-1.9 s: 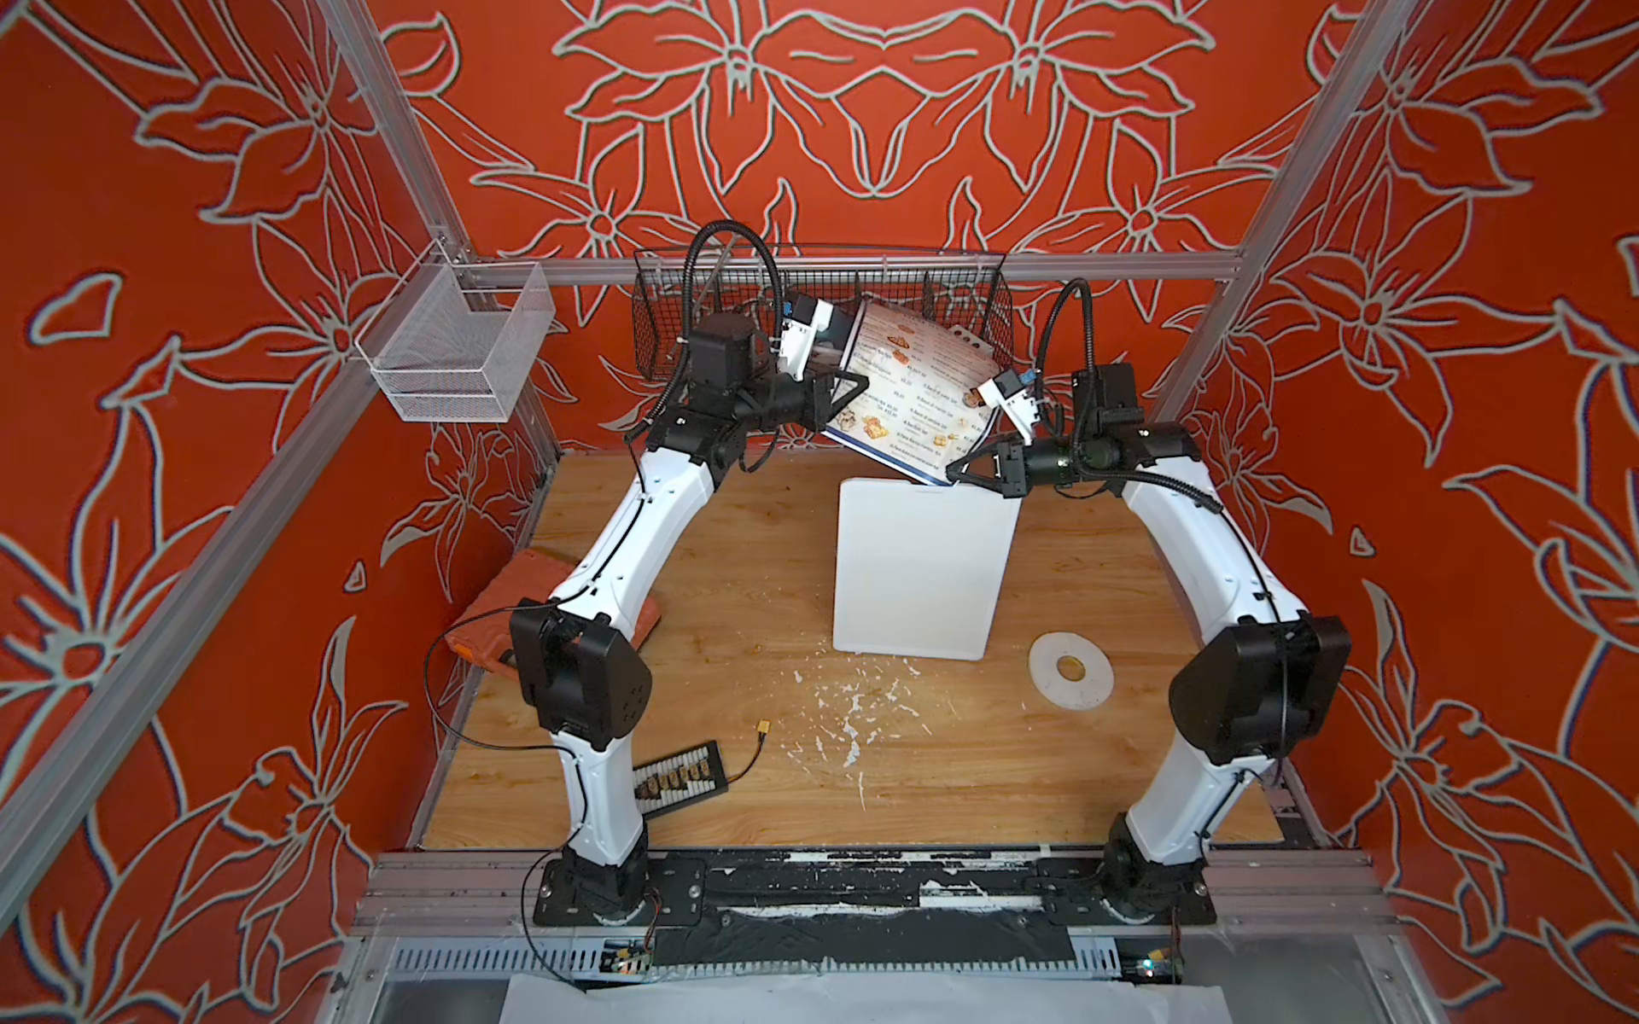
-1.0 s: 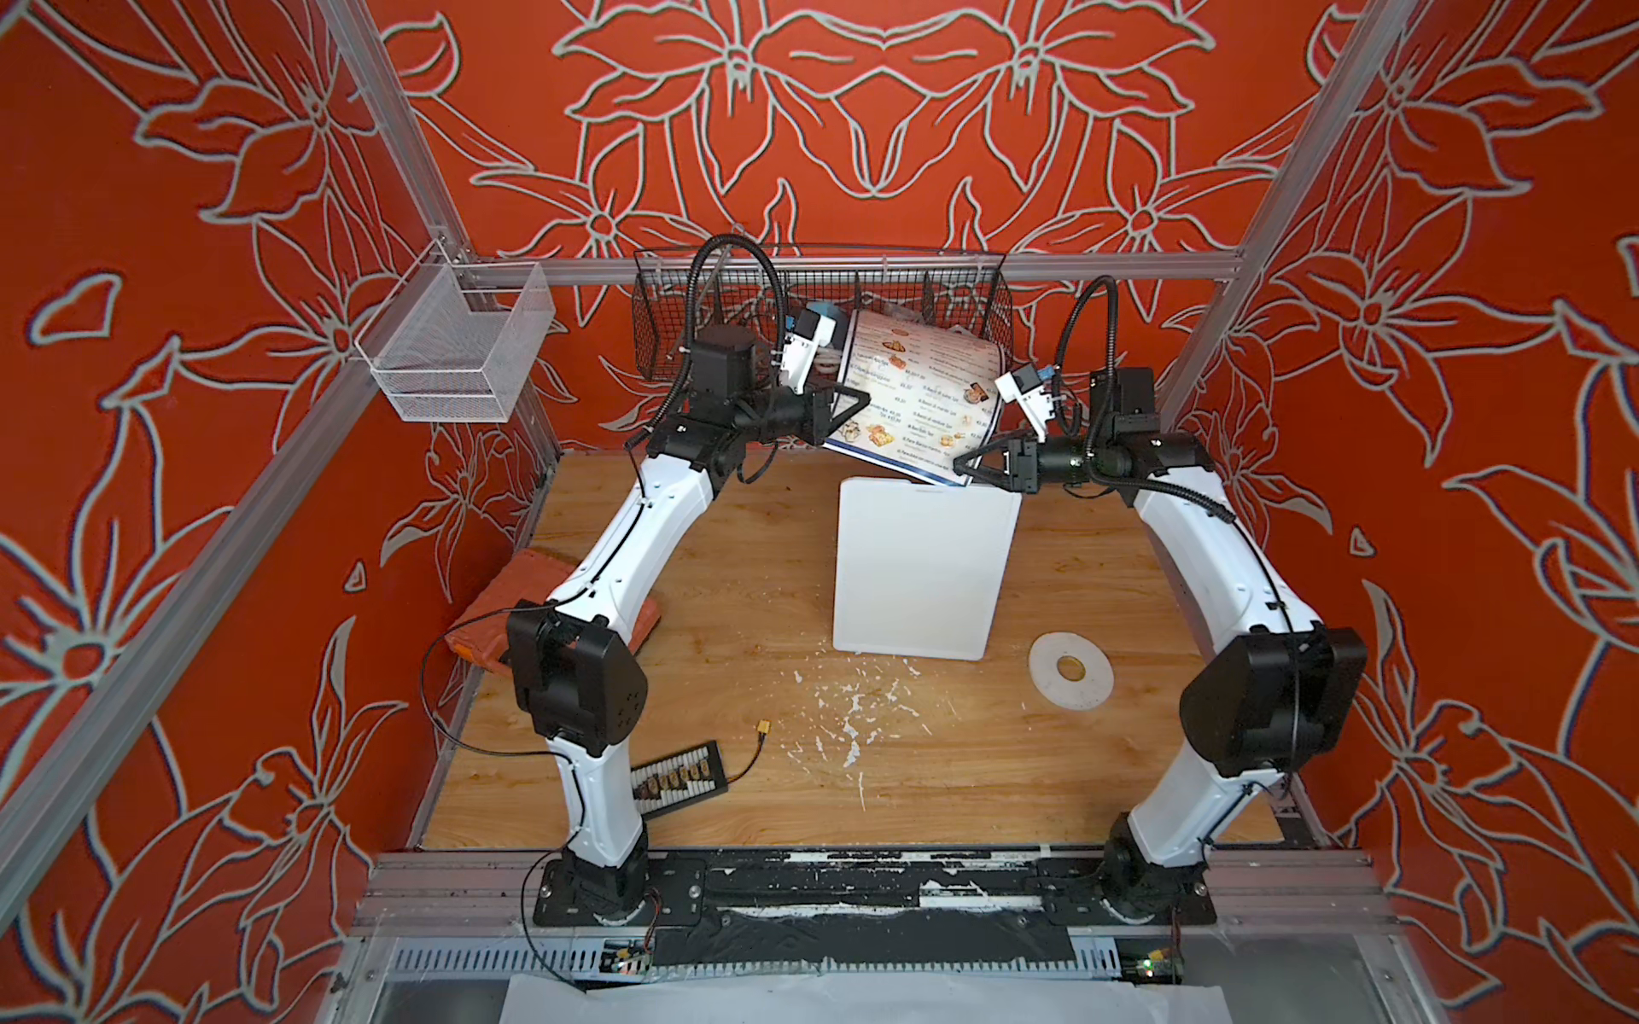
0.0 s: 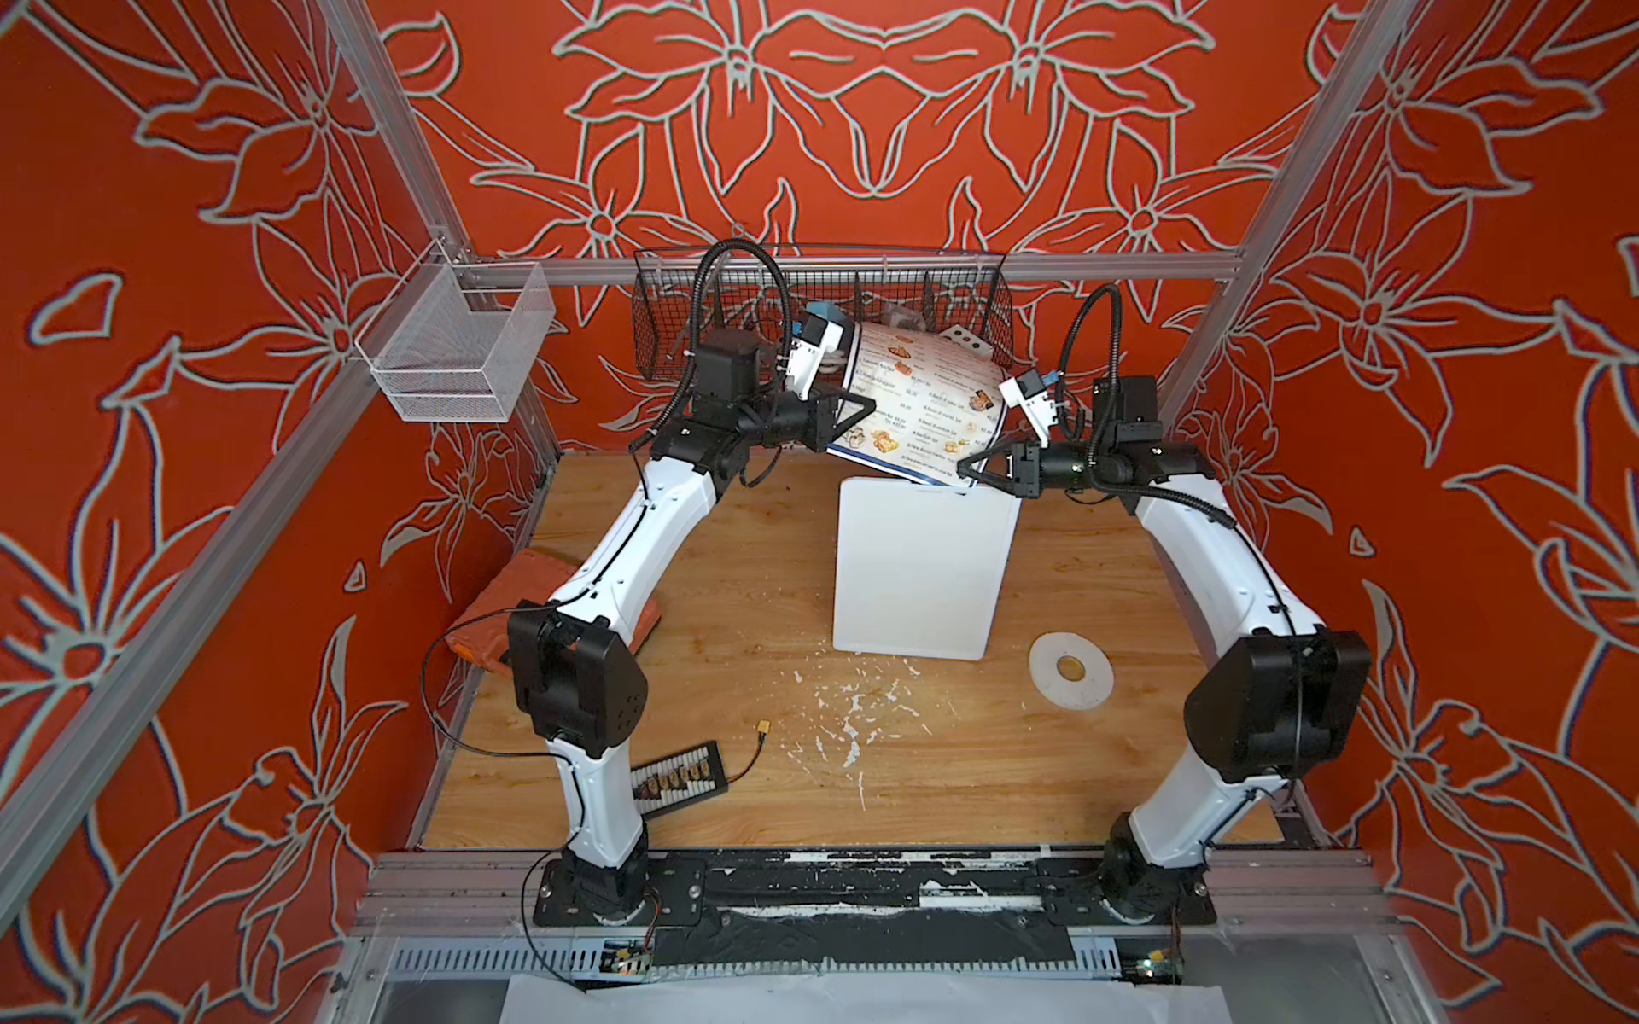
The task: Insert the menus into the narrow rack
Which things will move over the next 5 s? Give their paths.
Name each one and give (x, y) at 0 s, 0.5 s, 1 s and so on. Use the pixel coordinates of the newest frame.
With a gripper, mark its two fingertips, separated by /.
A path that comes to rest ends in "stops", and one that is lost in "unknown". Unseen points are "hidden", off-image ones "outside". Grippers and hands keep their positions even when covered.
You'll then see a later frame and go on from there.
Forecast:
Dim Sum Inn menu sheet: (917, 402) (921, 406) (927, 412) (945, 417) (945, 422) (951, 422) stops
robot's left gripper: (874, 405)/(875, 406) (878, 413)/(878, 414) (874, 423)/(876, 424) (874, 421)/(879, 424) (875, 412)/(886, 419) (882, 418)/(893, 426) (889, 425)/(900, 433) (893, 422)/(905, 433) (900, 435)/(904, 439) stops
robot's right gripper: (960, 466)/(962, 464) (968, 456)/(972, 454) (974, 462)/(974, 462) (991, 473)/(991, 472) (993, 475)/(993, 474) (1002, 479)/(1002, 479) stops

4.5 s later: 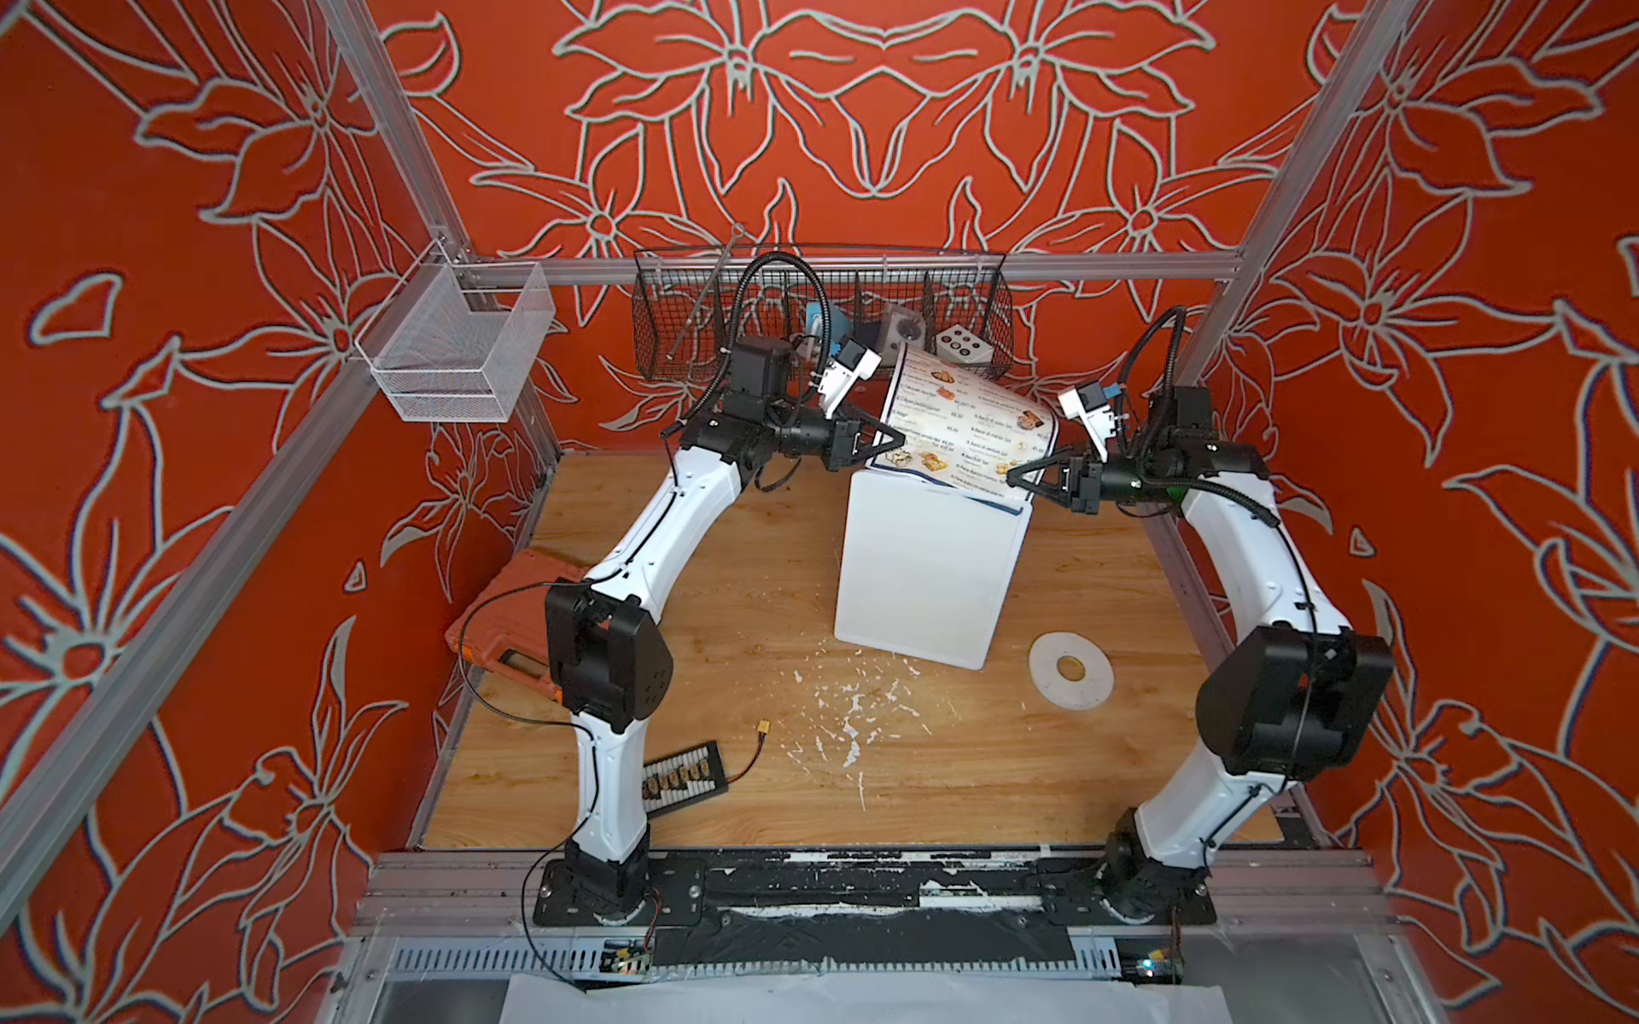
robot's left gripper: (903, 439)/(904, 440) (896, 438)/(902, 444) (891, 436)/(908, 452) (907, 445)/(915, 461) (920, 458)/(923, 470) (924, 467)/(924, 472) (923, 468)/(924, 475) (904, 456)/(915, 469) (899, 444)/(913, 458) (903, 440)/(913, 449) (902, 459)/(904, 461)

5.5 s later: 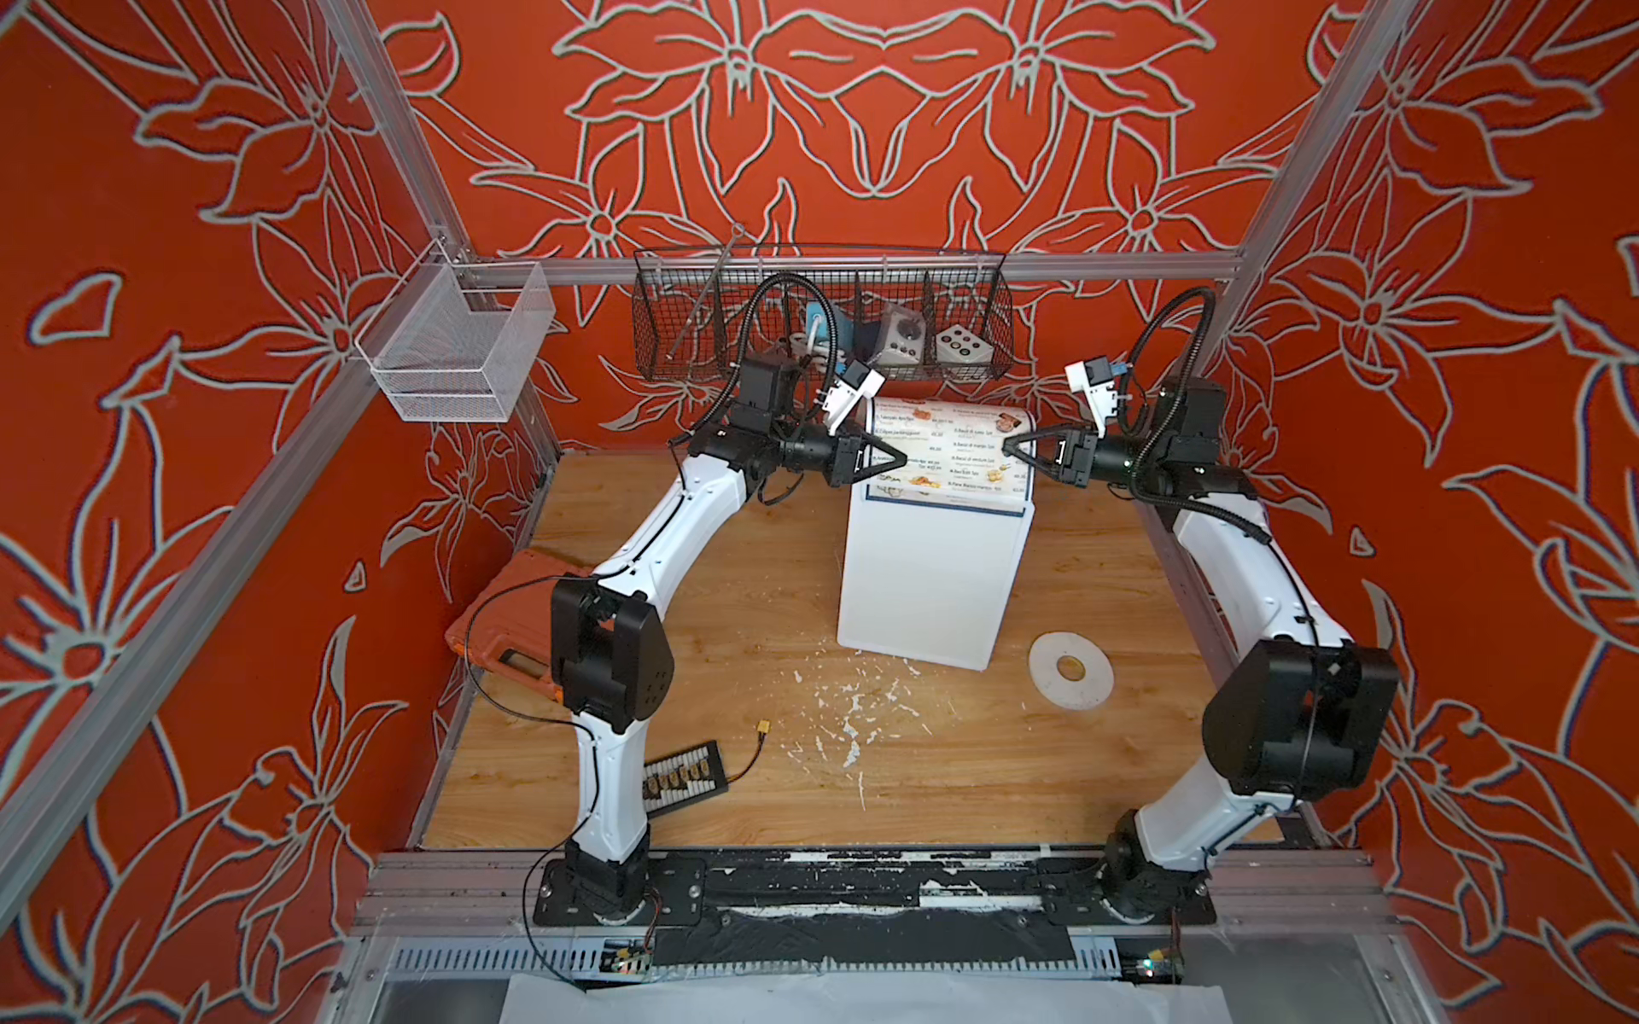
robot's left gripper: (903, 457)/(905, 460) (899, 445)/(908, 456) (895, 425)/(901, 430) (900, 427)/(900, 428) (902, 424)/(903, 425) (901, 418)/(907, 424) (902, 415)/(910, 420) stops

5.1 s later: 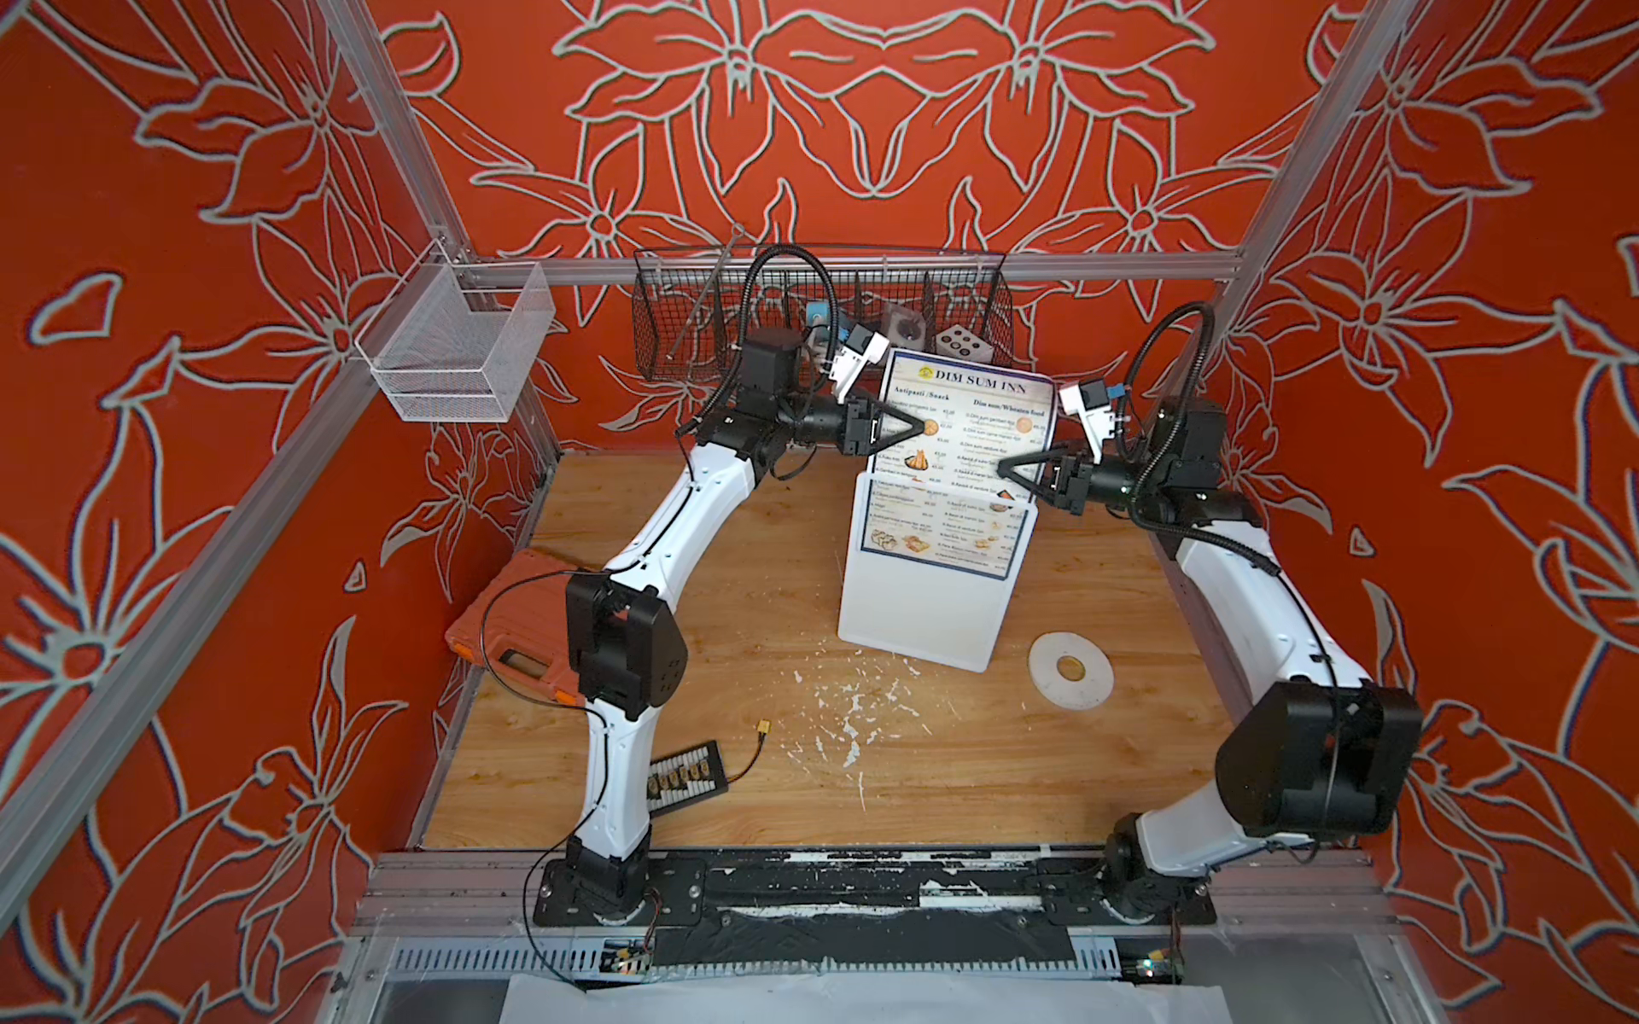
Dim Sum Inn menu sheet: (955, 461) (960, 466) (958, 479) (959, 486) (957, 495) (955, 502) (951, 517) (948, 530) stops
robot's left gripper: (912, 419)/(922, 427) (912, 420)/(922, 429) (910, 428)/(921, 438) (910, 428)/(922, 438) (911, 432)/(923, 443) (909, 438)/(921, 449) (905, 443)/(917, 454) (900, 452)/(917, 462) (903, 453)/(921, 463) (894, 443)/(917, 452) (891, 431)/(918, 441)

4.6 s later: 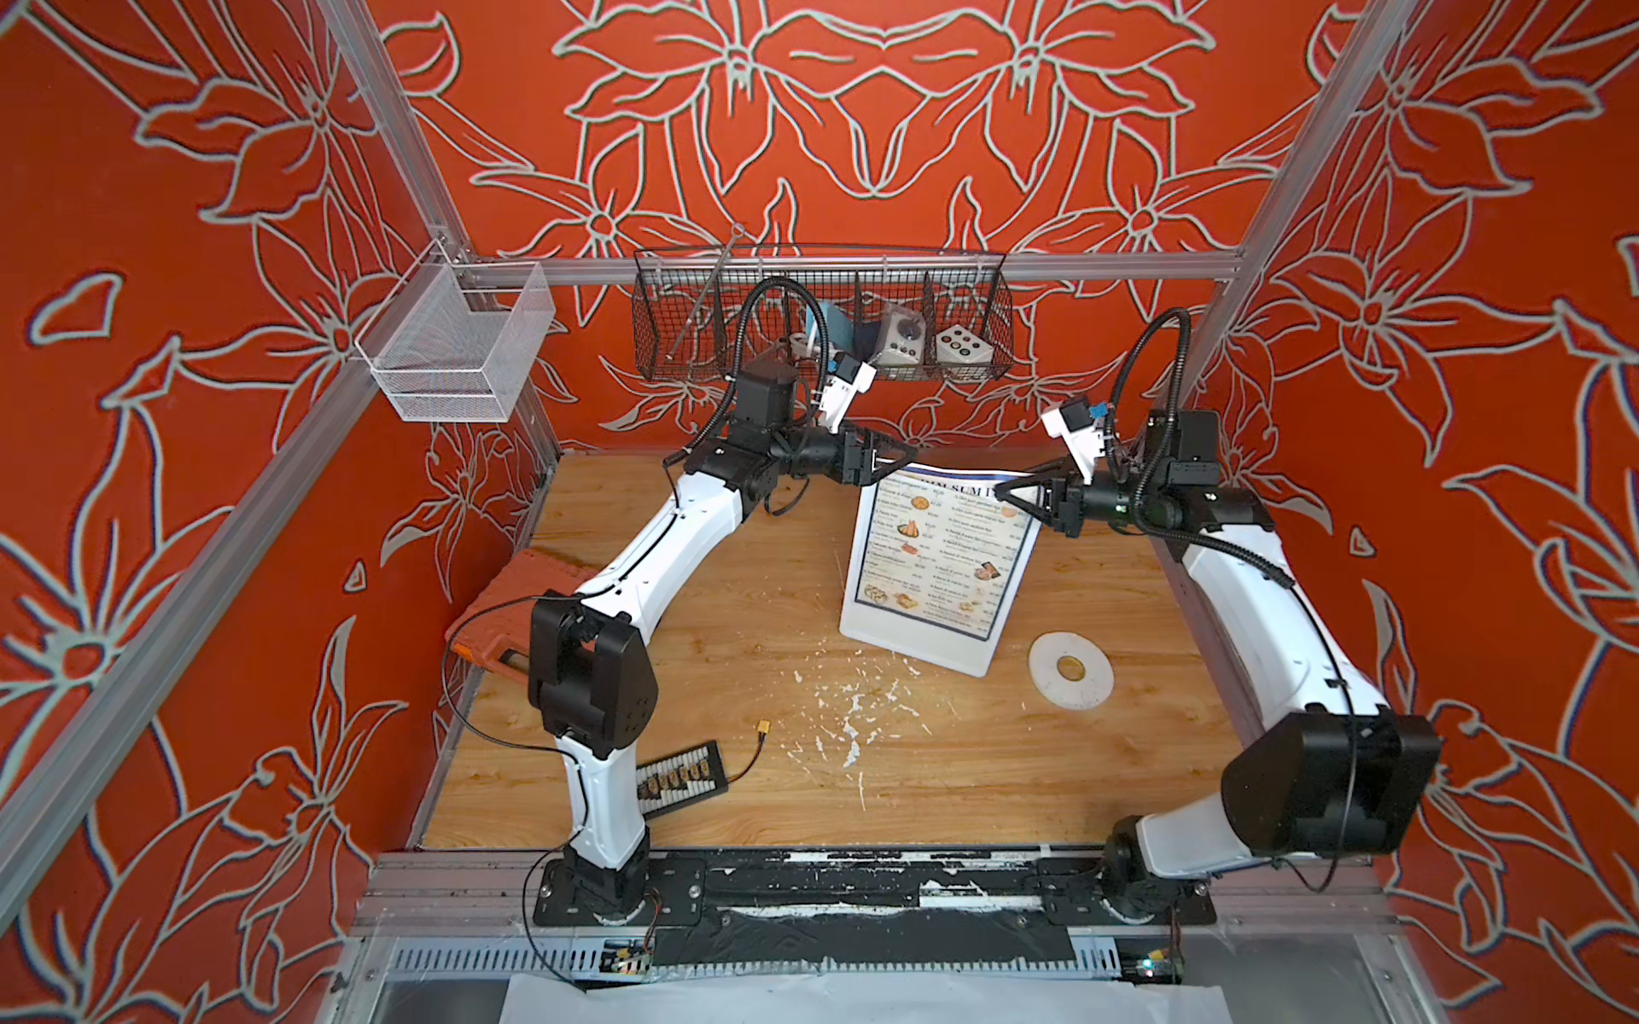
robot's left gripper: (892, 445)/(916, 454) (888, 421)/(918, 431) (861, 433)/(911, 439) (850, 431)/(902, 436) (850, 432)/(902, 437) (853, 433)/(904, 439) (859, 439)/(910, 444) (860, 440)/(911, 446) (863, 458)/(914, 464) (738, 467)/(796, 462) (646, 592)/(705, 583)
robot's right gripper: (998, 489)/(1001, 483) (1003, 467)/(1020, 454) (993, 419)/(1038, 413) (953, 440)/(1000, 432) (943, 472)/(989, 462) (974, 436)/(1024, 429) (948, 455)/(995, 447) (948, 474)/(994, 467) (948, 476)/(997, 468) (1121, 513)/(1204, 526) (1079, 613)/(1148, 625)

